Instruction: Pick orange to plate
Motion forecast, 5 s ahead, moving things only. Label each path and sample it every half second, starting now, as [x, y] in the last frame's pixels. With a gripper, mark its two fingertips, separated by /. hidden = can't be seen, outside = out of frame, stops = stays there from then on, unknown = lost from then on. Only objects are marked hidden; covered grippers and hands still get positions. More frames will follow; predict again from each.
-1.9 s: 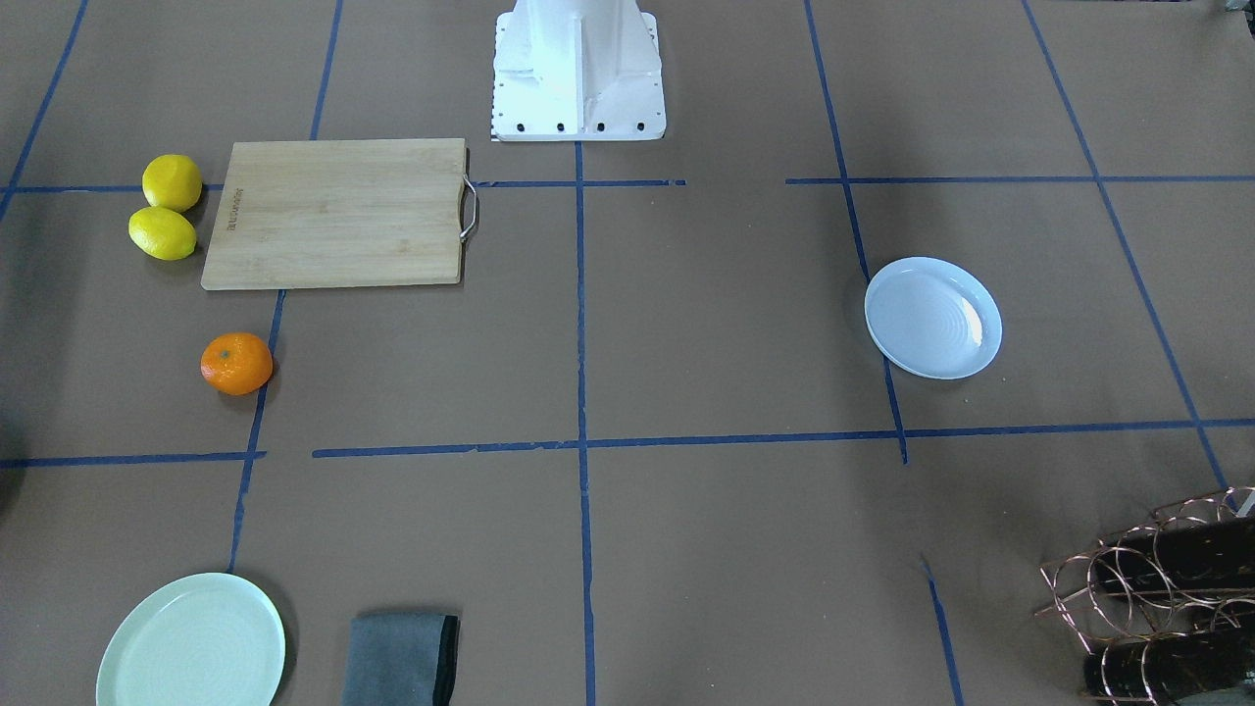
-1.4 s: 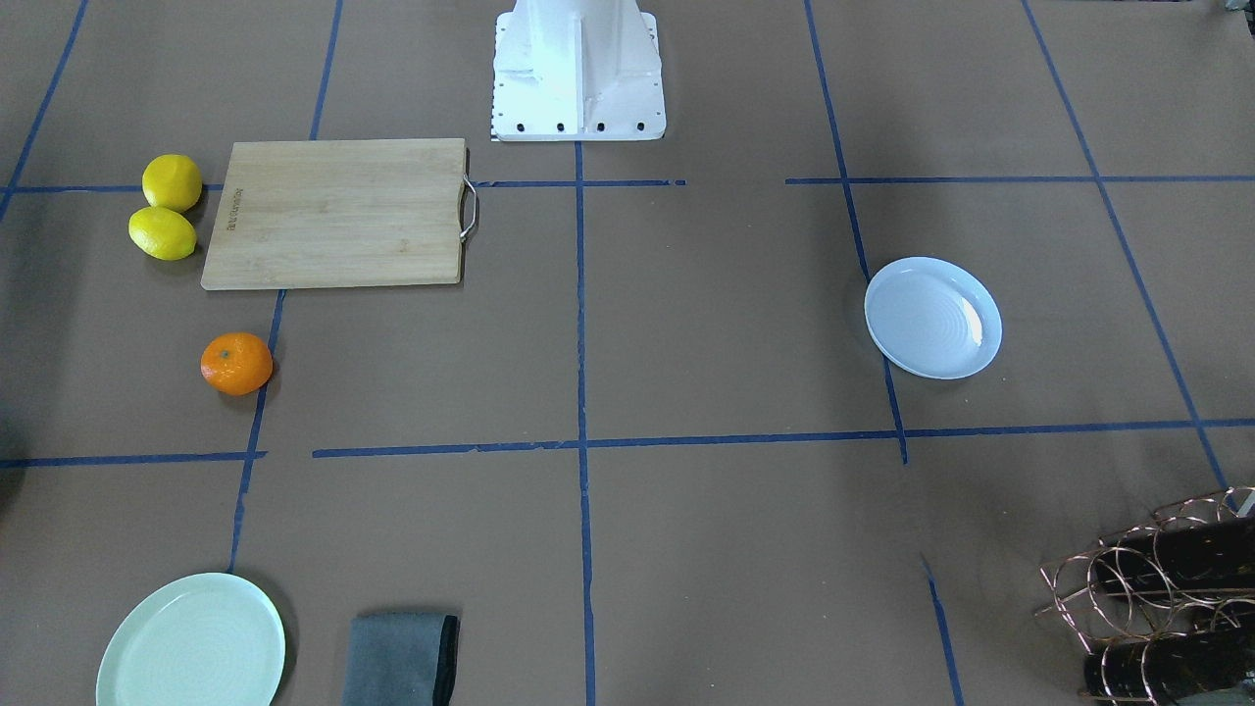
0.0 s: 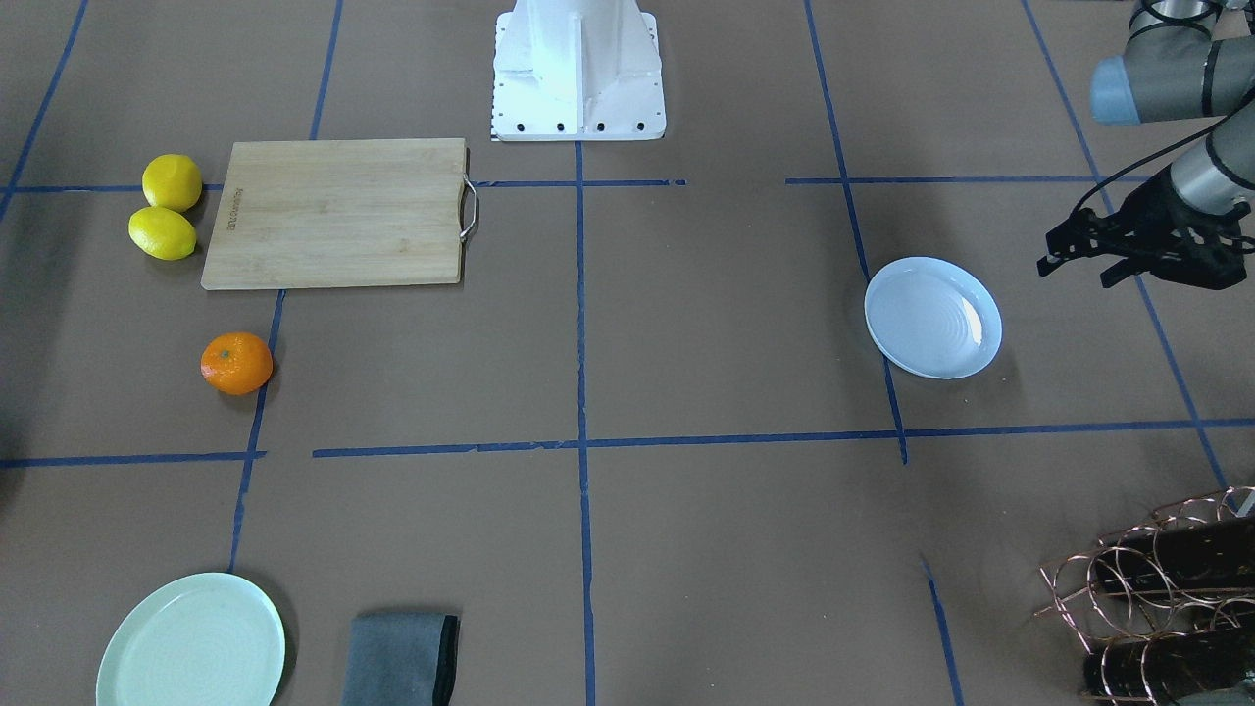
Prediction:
pale blue plate: [933, 318] [933, 318] [933, 318] [933, 318] [894, 322] [784, 329] [627, 317] [579, 315] stops
robot's left gripper: [1106, 283]/[1045, 270] [1036, 306]/[984, 297] [1017, 315]/[972, 307] [1000, 318]/[970, 313] [967, 316]/[965, 316] [827, 323]/[826, 323] [655, 302]/[654, 302] [643, 303]/[640, 303] [644, 300]/[615, 297] [664, 300]/[606, 292] [663, 299]/[604, 290]
robot's right gripper: outside outside outside outside outside outside outside outside [24, 308]/outside [193, 338]/[116, 346] [260, 344]/[182, 348]

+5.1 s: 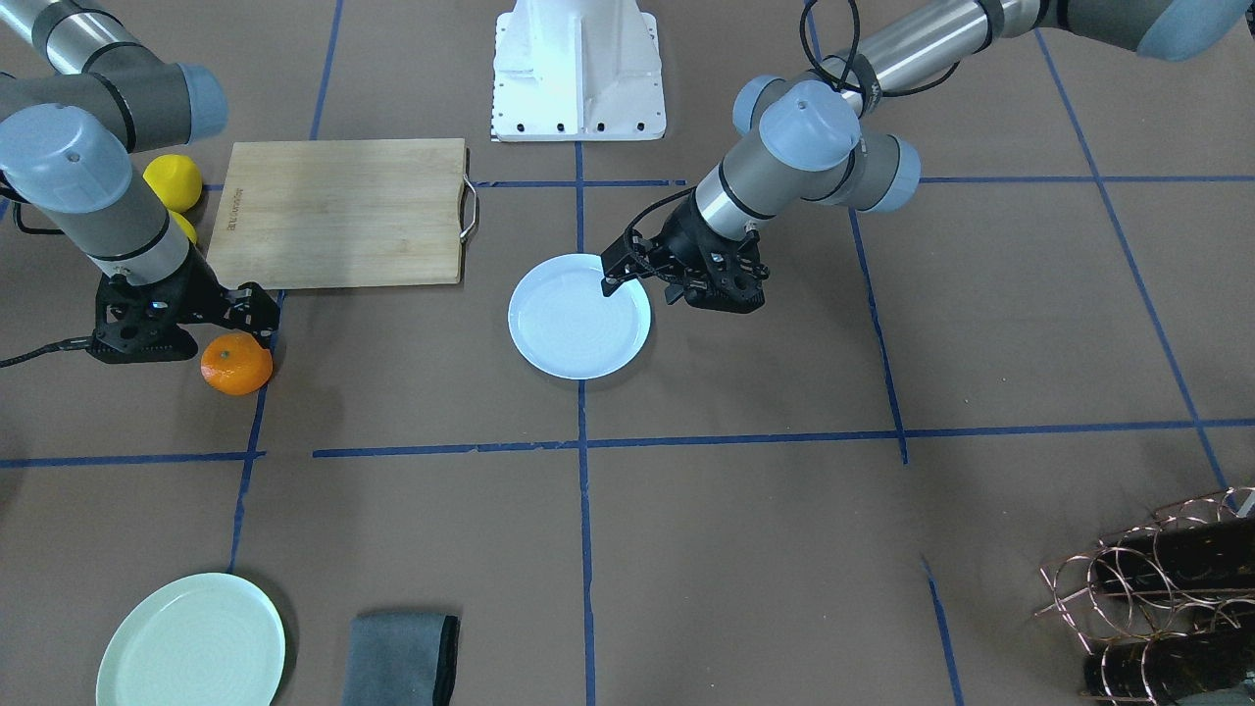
orange: [237, 363] [237, 363] [237, 363] [250, 366] [285, 367] [445, 331] [501, 324] [545, 319] [580, 316] stops
robot's left gripper: [663, 299]/[605, 290] [663, 298]/[604, 289] [675, 288]/[616, 276] [751, 274]/[693, 256] [926, 281]/[864, 258] [1048, 292]/[980, 265] [1070, 298]/[1003, 272] [1073, 298]/[1007, 274] [1071, 298]/[1005, 273] [1109, 297]/[1041, 275] outside/[1211, 278]
robot's right gripper: [266, 343]/[189, 347] [273, 351]/[198, 356] [271, 358]/[197, 362] [275, 362]/[204, 365] [317, 368]/[258, 370] [491, 329]/[435, 328] [588, 305]/[535, 303] [608, 316]/[556, 313] [615, 315]/[553, 312] [559, 270]/[491, 271] [270, 266]/[193, 273]

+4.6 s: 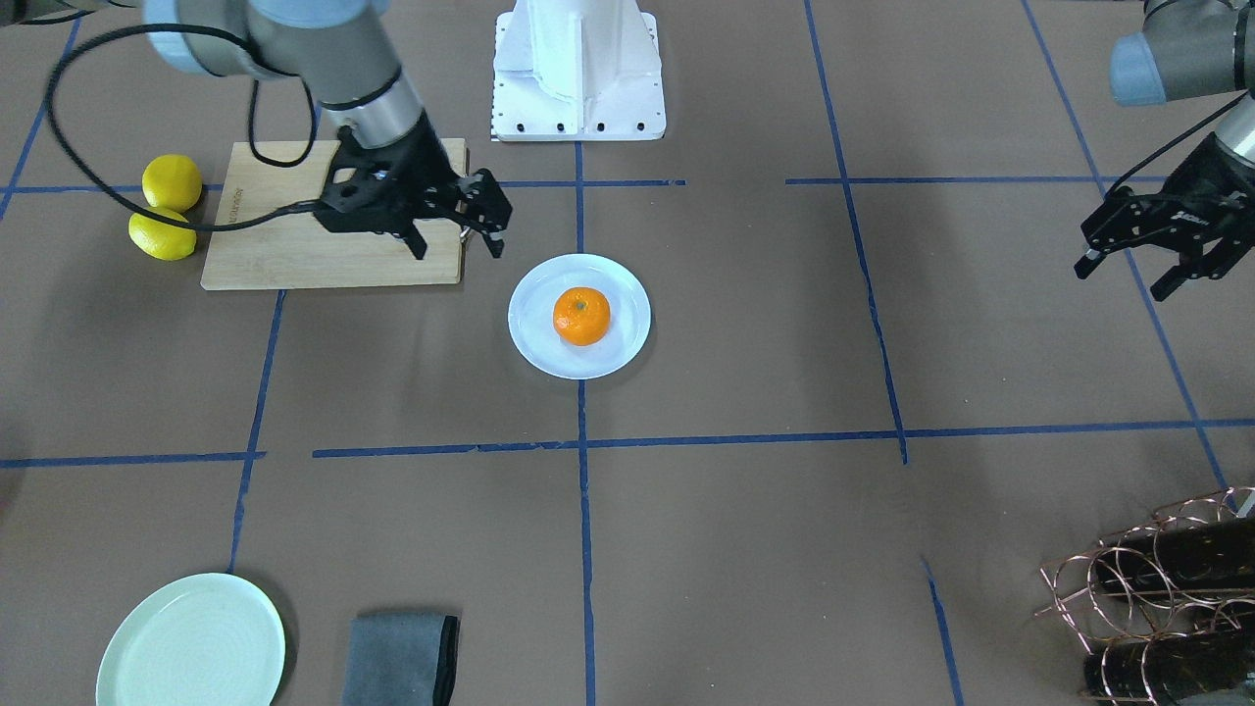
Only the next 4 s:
robot's left gripper: [1148, 297]/[1077, 276] outside/[1253, 270] outside outside outside outside outside outside/[1248, 233] outside/[1249, 225]
robot's right gripper: [498, 256]/[428, 258] [155, 280]/[74, 290] outside outside stops

